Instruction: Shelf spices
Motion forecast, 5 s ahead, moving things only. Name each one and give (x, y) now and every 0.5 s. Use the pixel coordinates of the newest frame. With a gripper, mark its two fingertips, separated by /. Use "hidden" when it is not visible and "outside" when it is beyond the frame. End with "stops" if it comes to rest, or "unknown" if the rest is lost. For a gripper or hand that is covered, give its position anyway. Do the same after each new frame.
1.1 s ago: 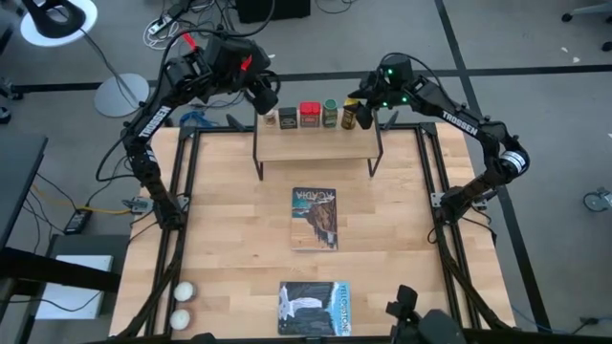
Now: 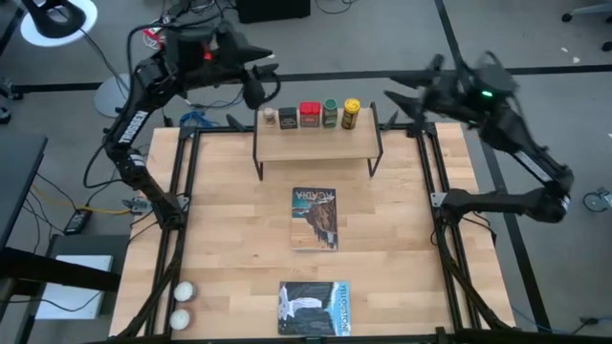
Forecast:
robot's left gripper: (273, 53)/(279, 65) (267, 82)/(272, 94) (267, 150)/(271, 159) (263, 164)/(267, 173) (254, 165)/(258, 174) (244, 165)/(249, 174) (241, 164)/(246, 173) (236, 164)/(241, 173) (230, 165)/(235, 174) (235, 173)/(238, 183) (238, 178)/(241, 188)
robot's right gripper: (380, 91)/(385, 78) (425, 124)/(427, 110) (382, 175)/(378, 163) (353, 197)/(351, 186) (360, 187)/(358, 178) (388, 174)/(389, 165) (385, 185)/(384, 177) (386, 183)/(386, 183) (385, 182)/(385, 182) (382, 202)/(382, 202) (381, 206)/(381, 206)

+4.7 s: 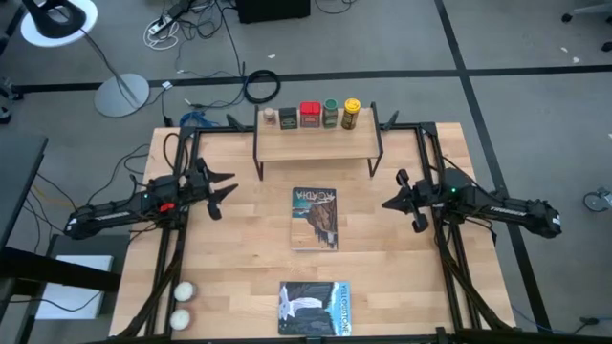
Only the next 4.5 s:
robot's right gripper: (382, 205)/(382, 205) (381, 205)/(381, 205) (379, 196)/(379, 196) (379, 191)/(379, 191) stops

